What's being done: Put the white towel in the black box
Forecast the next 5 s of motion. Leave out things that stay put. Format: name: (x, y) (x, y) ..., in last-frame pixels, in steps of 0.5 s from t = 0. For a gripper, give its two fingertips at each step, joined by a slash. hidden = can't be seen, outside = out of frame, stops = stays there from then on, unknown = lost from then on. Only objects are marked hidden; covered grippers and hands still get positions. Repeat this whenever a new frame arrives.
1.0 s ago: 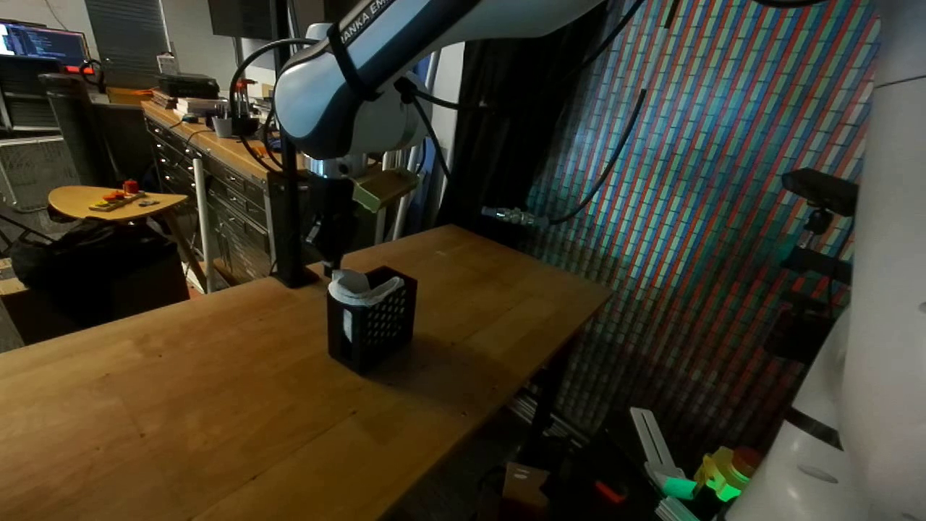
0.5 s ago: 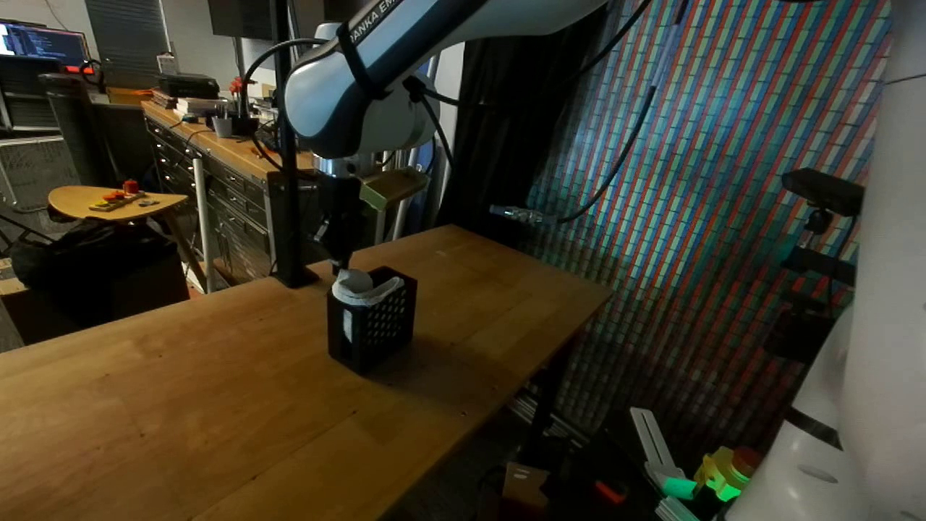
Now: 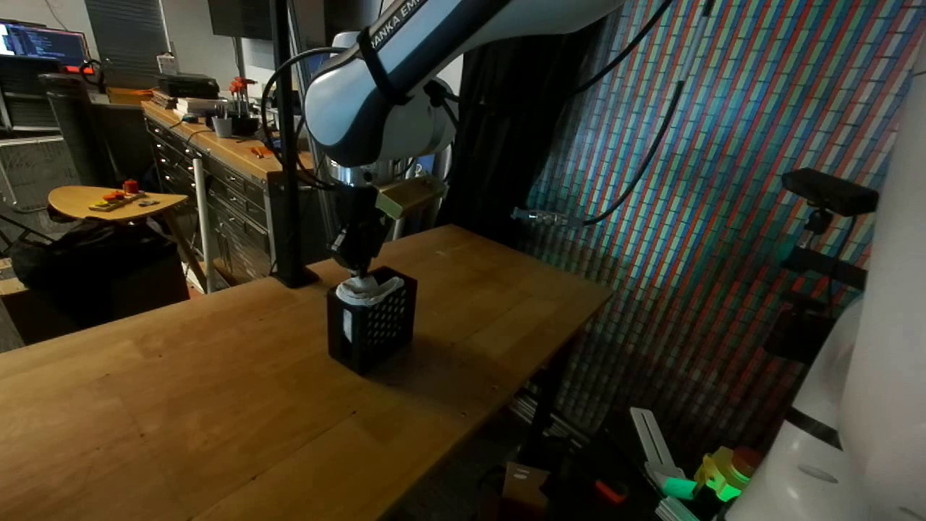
white towel: (368, 305) (365, 312) (362, 321) (356, 337) (354, 338) (353, 336) (353, 336) (353, 336) (353, 336) (353, 345) (353, 347)
black perforated box: (372, 320) (370, 324) (366, 328) (359, 337) stops
gripper: (361, 284)/(360, 284) (367, 300)/(366, 301) (361, 316)/(360, 317) (353, 337)/(352, 338) (350, 338)/(349, 339) (350, 299)/(349, 300) (356, 296)/(355, 297) (359, 306)/(358, 307) (358, 320)/(357, 321) (356, 344)/(354, 345) (356, 350)/(354, 351)

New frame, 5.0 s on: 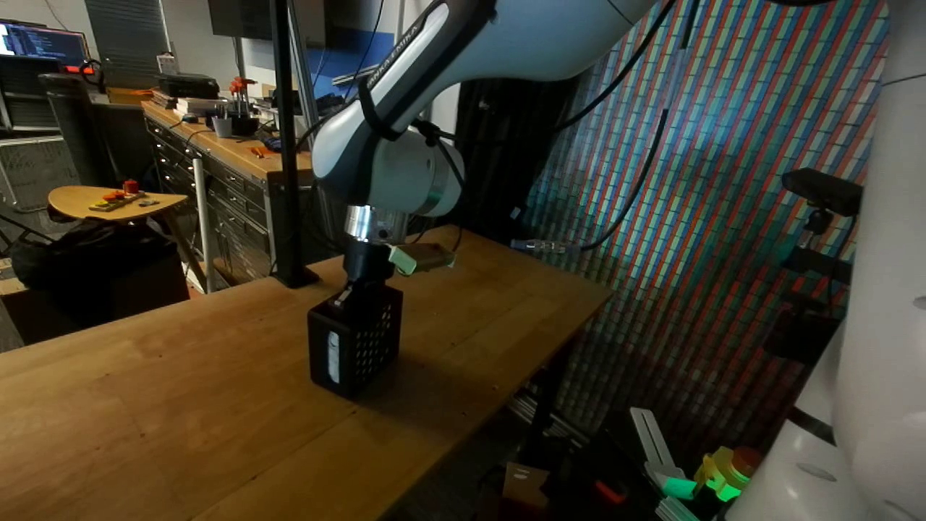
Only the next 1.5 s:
gripper: (356, 350)/(354, 351) (358, 338)/(356, 339) (369, 302)/(366, 304) (382, 281)/(364, 288)

